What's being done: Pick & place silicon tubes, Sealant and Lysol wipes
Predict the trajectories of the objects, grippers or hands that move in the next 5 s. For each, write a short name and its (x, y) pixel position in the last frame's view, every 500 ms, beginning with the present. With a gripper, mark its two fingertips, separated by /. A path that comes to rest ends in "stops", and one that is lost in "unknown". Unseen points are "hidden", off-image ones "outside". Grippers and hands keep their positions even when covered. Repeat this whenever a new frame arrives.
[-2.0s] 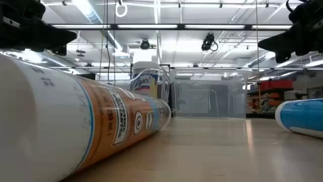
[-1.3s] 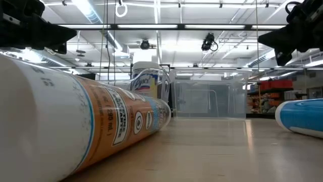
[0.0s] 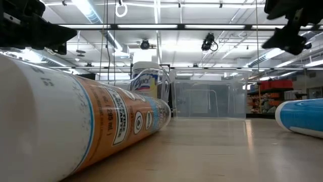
orange sealant tube: hidden hidden hidden hidden hidden hidden (311, 92) (304, 79) (269, 44) (217, 15) (170, 10)
blue and white silicone tube: (306, 117) (306, 117) (306, 117) (305, 117) (303, 118) (287, 121) (245, 126) (196, 128) (178, 128) stops
blue and white silicone tube: hidden hidden hidden hidden hidden hidden (295, 119) (289, 119) (284, 119) (285, 119) (289, 118)
robot's left gripper: (76, 35)/(75, 34) (76, 35)/(75, 34) (76, 33)/(75, 33) (76, 31)/(75, 30) (76, 29)/(75, 29) (76, 29)/(75, 29) (76, 28)/(75, 27) (78, 29)/(69, 21) (78, 19)/(68, 10) outside outside
robot's right gripper: (269, 21)/(264, 48) outside outside outside outside outside outside outside (275, 61)/(281, 62) (195, 20)/(204, 23) (150, 8)/(159, 13)

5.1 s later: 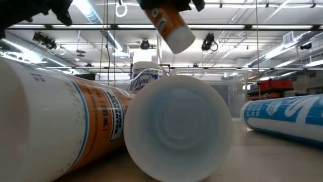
orange sealant tube: (157, 8) (147, 9) (145, 8) (142, 8) (139, 7) (138, 7) (135, 11) (127, 27) (120, 46) (123, 59) (134, 67)
blue and white silicone tube: (290, 118) (297, 117) (304, 117) (314, 116) hidden hidden hidden hidden hidden hidden hidden
robot's left gripper: outside outside outside outside outside outside outside outside outside (122, 3)/(122, 2) (138, 14)/(138, 13)
robot's right gripper: (144, 8)/(153, 14) (137, 12)/(145, 19) (136, 11)/(144, 18) (132, 12)/(140, 19) (130, 11)/(138, 19) (128, 10)/(135, 19) (128, 12)/(136, 21) (129, 22)/(140, 30) (134, 30)/(144, 36) (144, 16)/(154, 23) outside/(164, 5)

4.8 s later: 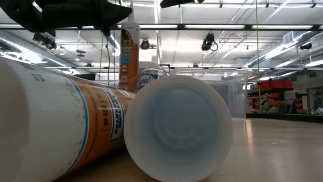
orange sealant tube: (129, 64) (142, 72) (134, 84) (129, 92) stops
blue and white silicone tube: (178, 128) (178, 128) (230, 128) (272, 125) (292, 120) (310, 118) hidden hidden hidden hidden hidden
robot's left gripper: (132, 11)/(132, 10) (144, 23)/(144, 22) (145, 24)/(145, 24) (143, 19)/(143, 19) (137, 7)/(136, 3) outside (135, 4)/outside (136, 6)/outside stops
robot's right gripper: outside/(162, 6) outside/(165, 4) outside/(167, 8) (161, 4)/(170, 12) (177, 42)/(186, 46) (187, 68)/(200, 73) (180, 70)/(192, 81) (179, 71)/(190, 84) (177, 71)/(186, 82) (176, 72)/(184, 82) (176, 73)/(184, 83)

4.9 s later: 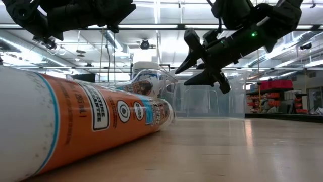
orange sealant tube: (129, 92) (127, 91) (126, 91) (124, 90) (116, 92) (114, 93) (114, 93) (114, 93) (114, 93) (113, 92) (109, 92)
small clear plastic organizer bin: (137, 97) (136, 97) (134, 97) (133, 97) (122, 97) (120, 97) (120, 97) (120, 97) (120, 97) (119, 97) (116, 97)
robot's left gripper: (136, 6)/(132, 0) (136, 7)/(133, 1) (136, 7)/(133, 1) (136, 8)/(133, 2) outside outside outside (123, 1)/outside (124, 3)/outside stops
robot's right gripper: (176, 73)/(184, 83) (176, 74)/(183, 83) (178, 77)/(181, 80) (175, 70)/(176, 70) (159, 49)/(159, 49) (160, 58)/(162, 60) (163, 64)/(176, 79) (159, 75)/(170, 88) (154, 75)/(165, 89) (154, 77)/(162, 87) (156, 72)/(157, 73)

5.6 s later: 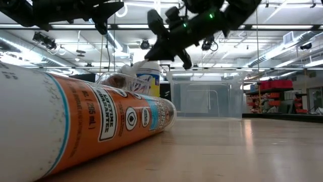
orange sealant tube: (103, 91) (107, 82) (116, 76) (118, 74) (116, 72) (114, 71) (110, 70) (104, 70) stops
robot's left gripper: (123, 3)/outside outside outside outside outside outside outside outside outside outside outside
robot's right gripper: (145, 57)/(145, 57) (136, 33)/(136, 33) (135, 22)/(135, 22) (129, 24)/(129, 24) (122, 15)/(122, 15) (120, 12)/(120, 12) (116, 9)/(117, 10) (109, 5)/(115, 11) outside/(132, 2) outside/(181, 15) (304, 2)/(317, 23)

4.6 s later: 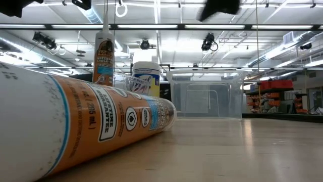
blue and white silicone tube: hidden hidden hidden hidden hidden (307, 117) (296, 117) (292, 117) (292, 117) (290, 117) (288, 118)
robot's right gripper: (198, 0)/(202, 22) outside outside outside outside outside outside outside (280, 115)/(298, 109) (257, 117)/(273, 114) (247, 124)/(261, 123)

